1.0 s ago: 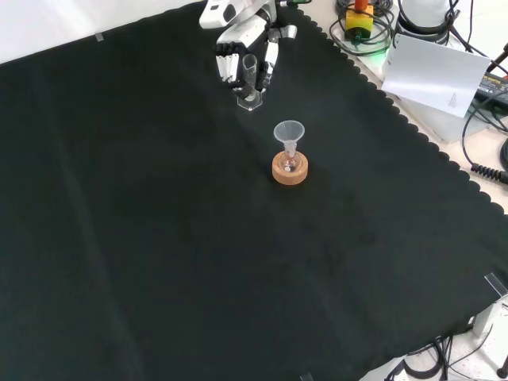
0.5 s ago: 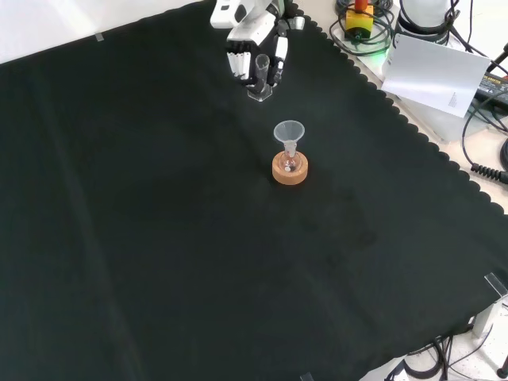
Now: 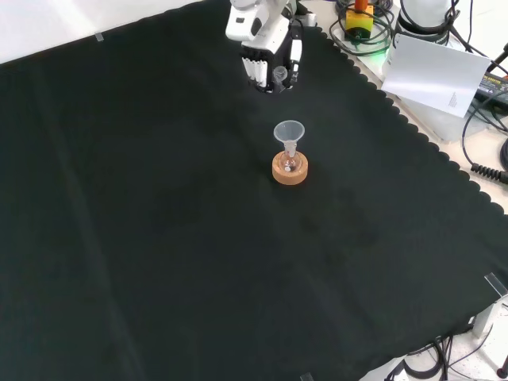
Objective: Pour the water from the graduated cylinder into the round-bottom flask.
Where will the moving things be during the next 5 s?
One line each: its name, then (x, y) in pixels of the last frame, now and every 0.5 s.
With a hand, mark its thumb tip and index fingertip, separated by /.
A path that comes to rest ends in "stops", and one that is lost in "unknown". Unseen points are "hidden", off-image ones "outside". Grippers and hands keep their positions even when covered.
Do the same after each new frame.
clear graduated cylinder: (279, 77) (280, 81) (281, 85) (283, 89) (284, 92) stops
white five-fingered robot hand: (291, 85)/(271, 89) (292, 90)/(273, 97) (294, 93)/(275, 103) (296, 93)/(278, 105) (297, 94)/(279, 108) (296, 96)/(279, 110) (295, 96)/(279, 110) (296, 94)/(279, 110) (297, 93)/(280, 109) stops

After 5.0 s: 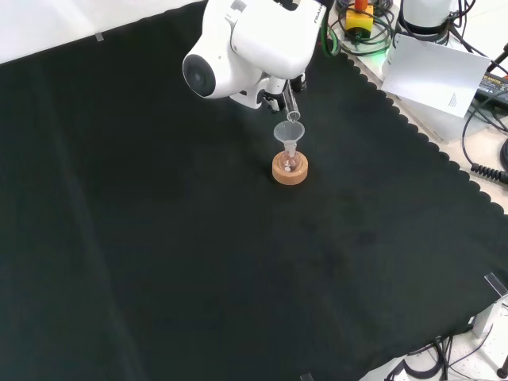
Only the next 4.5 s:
clear graduated cylinder: (287, 93) (288, 93) (288, 92) (288, 90) (288, 90) (288, 91) (288, 91) (285, 90) (279, 84) (269, 72)
white five-fingered robot hand: (298, 90)/(281, 107) (299, 89)/(282, 107) (299, 88)/(282, 106) (298, 86)/(281, 103) (298, 86)/(281, 103) (298, 86)/(282, 103) (298, 86)/(281, 104) (296, 87)/(278, 105) (290, 83)/(272, 99) (283, 77)/(265, 91)

